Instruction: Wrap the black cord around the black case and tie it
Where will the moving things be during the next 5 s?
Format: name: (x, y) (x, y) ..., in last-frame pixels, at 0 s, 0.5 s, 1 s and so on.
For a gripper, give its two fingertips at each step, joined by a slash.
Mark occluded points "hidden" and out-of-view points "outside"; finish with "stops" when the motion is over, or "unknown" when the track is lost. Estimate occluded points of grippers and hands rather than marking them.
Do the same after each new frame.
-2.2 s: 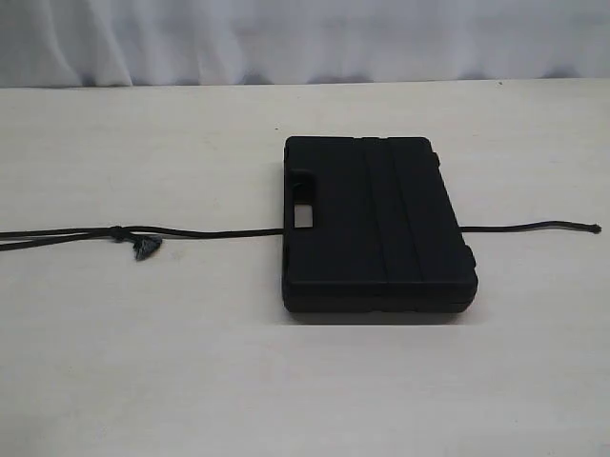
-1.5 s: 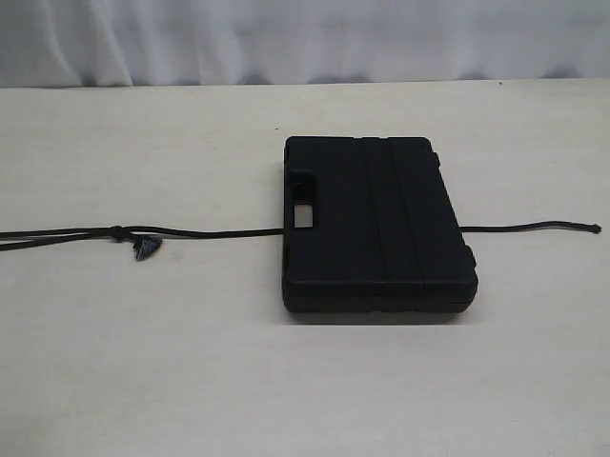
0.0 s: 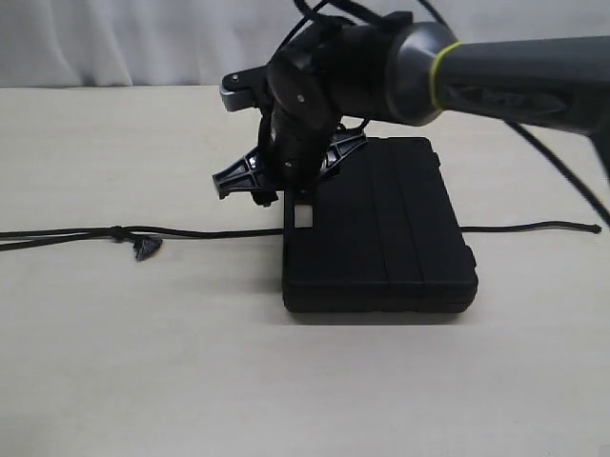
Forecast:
black plastic case: (376, 225) (376, 225) (377, 224) (382, 214) (396, 202) (425, 187) (462, 169) (482, 160) stops
black cord: (272, 231) (272, 231) (272, 232) (269, 228) (261, 231) (260, 235) (263, 236) stops
robot's right gripper: (260, 198)/(303, 183) (258, 216)/(296, 202) (271, 219)/(296, 209) (277, 217)/(290, 213) (292, 169)/(309, 163) (367, 105)/(387, 100) (456, 79)/(476, 78) (475, 79)/(495, 78) stops

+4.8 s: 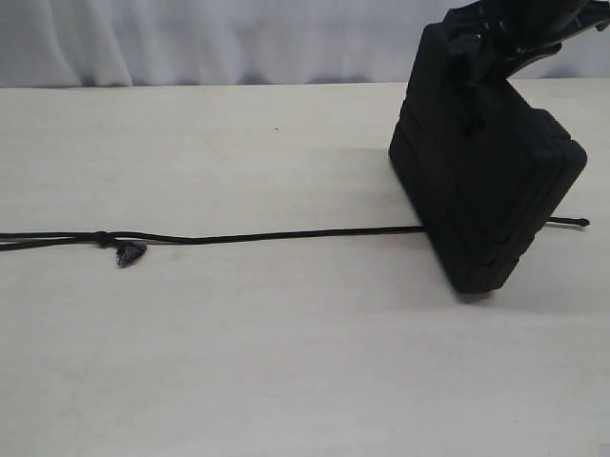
black cord: (265, 236) (265, 236) (265, 236) (265, 236) (265, 236) (265, 236) (265, 236) (272, 238) (310, 245) (328, 253) (319, 251)
robot's left gripper: outside outside outside (18, 165)/(18, 165) (104, 193)/(104, 193) (83, 227)/(86, 234) (61, 209)/(63, 246) (74, 218)/(67, 253) (180, 229)/(181, 229) (204, 236)/(228, 238) (158, 193)/(159, 219)

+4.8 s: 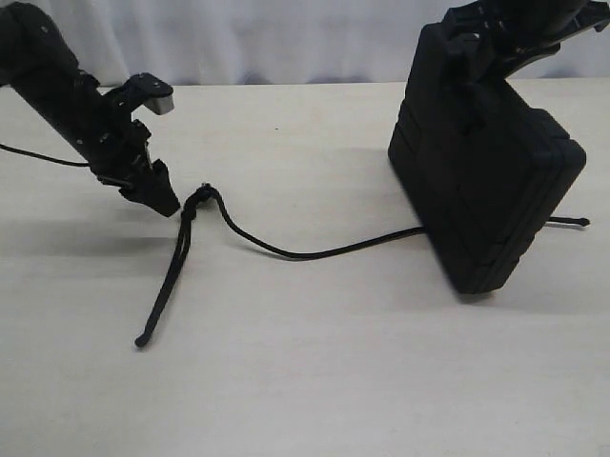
black cord: (319, 251) (319, 251) (321, 249) (335, 244) (343, 239) (343, 222) (386, 190) (419, 176) (431, 167) (438, 162) (434, 168)
robot's left gripper: (156, 195)/(176, 215) (179, 195)/(160, 222) (182, 215)/(152, 233) (246, 231)/(229, 258) (228, 246)/(224, 257) (271, 233)/(271, 235) (344, 163)/(345, 165) (396, 108)/(396, 110) (445, 107)/(445, 110) (468, 110)/(467, 116) (473, 74)/(476, 113)

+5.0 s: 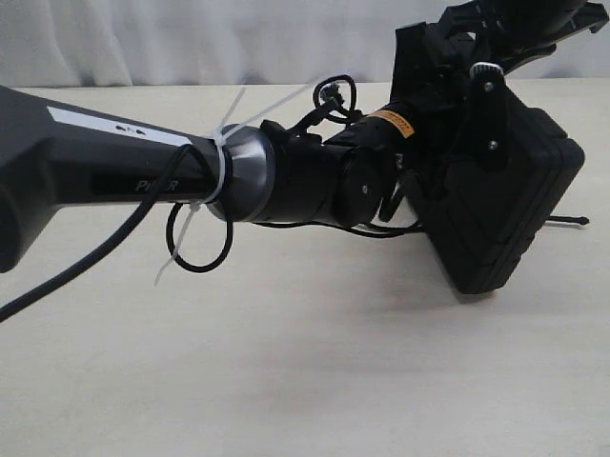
black cord: (434, 168) (434, 169) (434, 171) (437, 171) (442, 171) (447, 171) (451, 168) (455, 165) (457, 165) stops
robot's left gripper: (473, 74)/(476, 113) (403, 71)/(415, 130) (365, 61)/(378, 117) (382, 117)/(383, 123) (454, 117)/(454, 119) (488, 58)/(489, 98) (424, 76)/(431, 126) (383, 90)/(405, 132) (399, 125)/(413, 150) (429, 141)/(429, 141) (436, 119)/(437, 121)

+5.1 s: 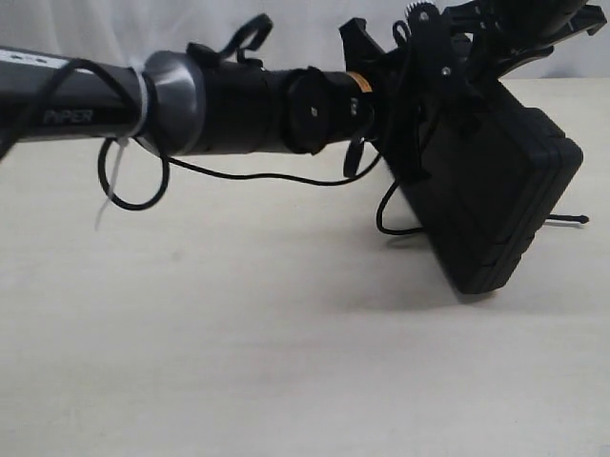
black plastic case: (480, 160) (480, 160) (480, 160) (480, 160) (480, 160) (480, 160) (480, 160) (480, 160) (460, 165) (422, 183) (381, 242)
black cord: (461, 166) (461, 166) (461, 166) (461, 166) (461, 166) (461, 166) (461, 166) (469, 175) (465, 180) (446, 181) (396, 222)
robot's left gripper: (427, 94)/(433, 107) (426, 78)/(429, 133) (455, 95)/(455, 99) (468, 116)/(468, 116) (436, 47)/(436, 48) (449, 66)/(449, 66) (465, 82)/(465, 82) (473, 113)/(473, 113) (359, 44)/(359, 44) outside (283, 43)/(283, 43)
robot's right gripper: (463, 80)/(483, 79) (463, 80)/(483, 79) (463, 80)/(483, 79) (463, 80)/(482, 79) (463, 81)/(482, 80) (462, 81)/(482, 80) (462, 81)/(482, 80) (462, 81)/(482, 80) (443, 80)/(461, 81) (363, 121)/(371, 121) (349, 136)/(393, 132)

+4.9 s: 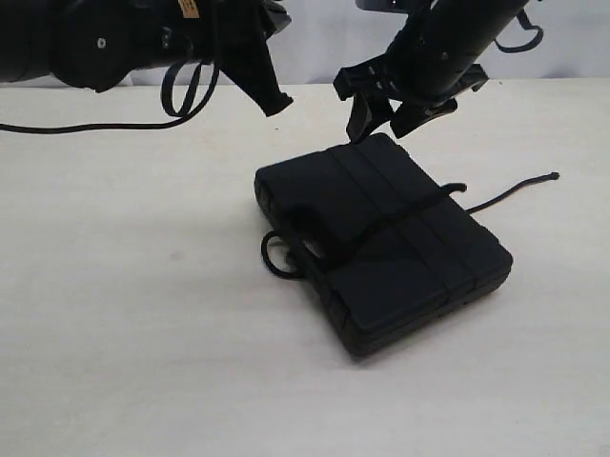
black cord: (396, 221) (399, 225) (400, 223) (400, 220) (400, 218) (402, 211) (404, 202) (406, 201) (408, 206) (409, 211) (410, 213)
robot's left gripper: (287, 22)/(287, 22) (355, 207)/(355, 207) (400, 213)/(410, 257) (402, 225)/(402, 227) (403, 223)/(403, 226) (399, 215)/(400, 217) (427, 155)/(428, 159) (364, 144)/(380, 190) (323, 118)/(340, 163) stops
robot's right gripper: (349, 136)/(392, 132) (426, 104)/(474, 101) (514, 134)/(563, 140) (499, 179)/(533, 196) (513, 180)/(516, 181) (544, 100)/(547, 101) (505, 163)/(531, 170) (498, 184)/(529, 197) (506, 179)/(510, 180) (537, 122)/(540, 123) (541, 125)/(559, 130)

